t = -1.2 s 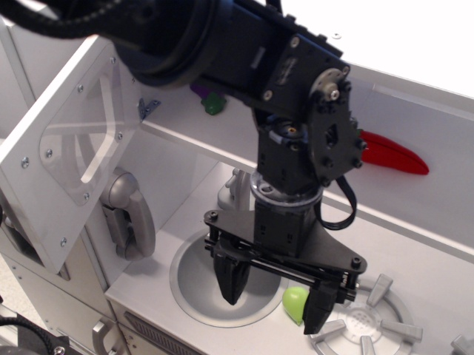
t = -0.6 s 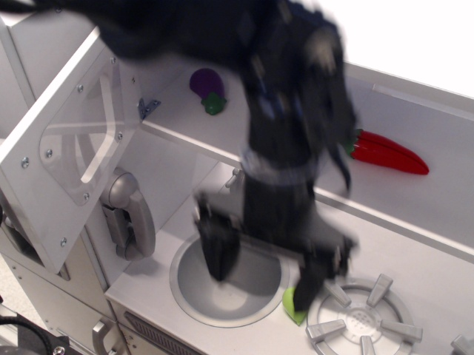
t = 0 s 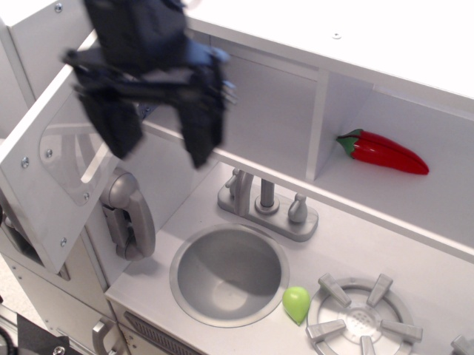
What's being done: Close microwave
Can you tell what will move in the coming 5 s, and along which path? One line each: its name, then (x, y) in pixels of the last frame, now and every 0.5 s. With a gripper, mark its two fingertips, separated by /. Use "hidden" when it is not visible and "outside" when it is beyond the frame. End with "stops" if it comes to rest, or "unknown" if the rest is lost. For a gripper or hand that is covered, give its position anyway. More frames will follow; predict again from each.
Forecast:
white microwave door: (73, 144) (73, 144) (73, 144) (86, 151) (148, 144) (190, 131) (204, 122) (208, 120) (213, 115) (218, 107) (223, 99)
black robot gripper: (122, 158)/(200, 166) (50, 128)/(119, 136) (21, 115)/(87, 127) (49, 134)/(119, 147) (133, 130)/(208, 137) (170, 158)/(248, 170) (144, 201)/(218, 221) (131, 193)/(197, 207) (151, 164)/(213, 173) (168, 149)/(229, 156) (184, 143)/(244, 149)

